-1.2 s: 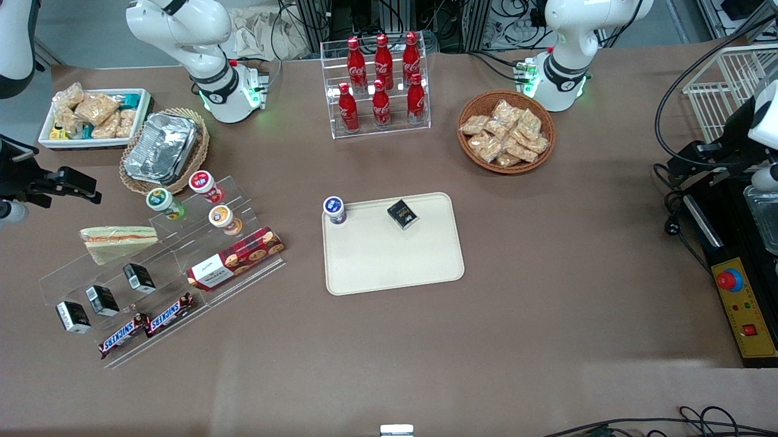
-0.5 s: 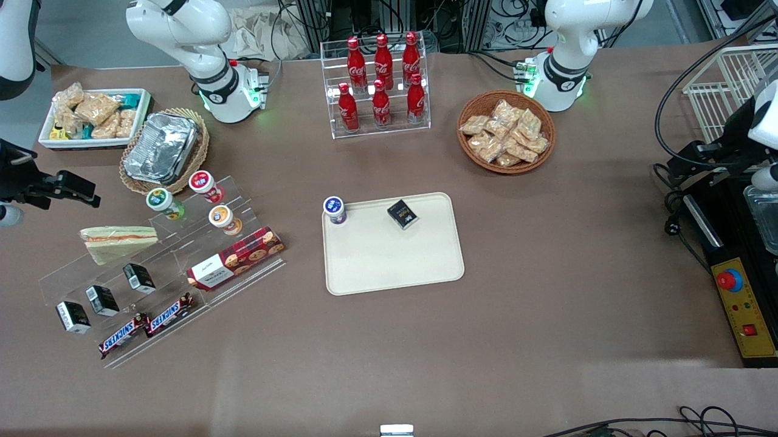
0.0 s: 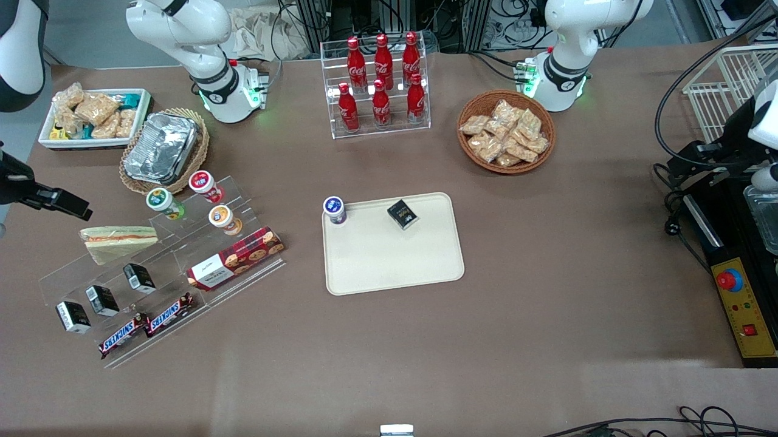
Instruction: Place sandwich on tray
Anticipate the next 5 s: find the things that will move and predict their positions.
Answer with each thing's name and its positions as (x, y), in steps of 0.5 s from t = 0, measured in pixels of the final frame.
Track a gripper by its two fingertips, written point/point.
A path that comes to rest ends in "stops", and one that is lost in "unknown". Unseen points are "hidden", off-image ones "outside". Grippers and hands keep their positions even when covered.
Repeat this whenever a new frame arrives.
triangular sandwich: (118, 242) (118, 242) (118, 242) (118, 242) (118, 242) (118, 241) (108, 245) (87, 259) (136, 255) (216, 246) (310, 244)
gripper: (44, 206)/(87, 217) (30, 205)/(66, 225) (51, 214)/(72, 245) (71, 225)/(77, 261) (93, 223)/(95, 258) (109, 227)/(109, 256) (101, 243)/(101, 257) (60, 259)/(65, 271) (124, 262)/(134, 266) (209, 241)/(220, 240) (300, 236)/(311, 232)

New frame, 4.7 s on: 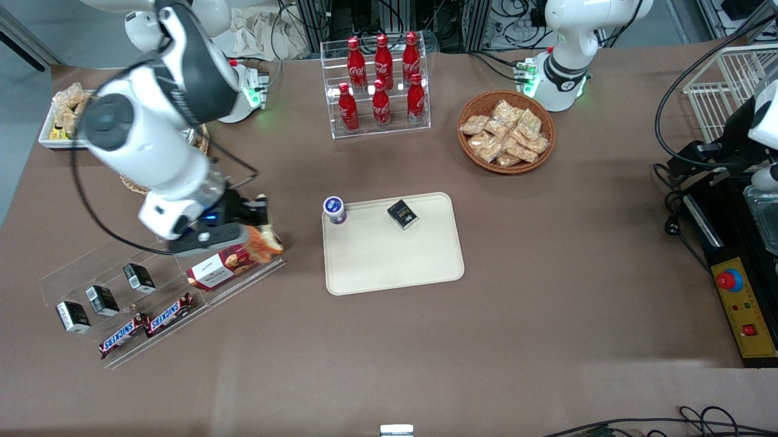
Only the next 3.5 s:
triangular sandwich: (261, 242) (352, 246) (393, 255) (389, 262) stops
gripper: (252, 234)/(263, 232) (336, 240)/(346, 235) (382, 255)/(387, 248) (390, 267)/(394, 259) (391, 274)/(397, 259) (390, 280)/(405, 253) (351, 261)/(379, 236) (216, 260)/(259, 244)

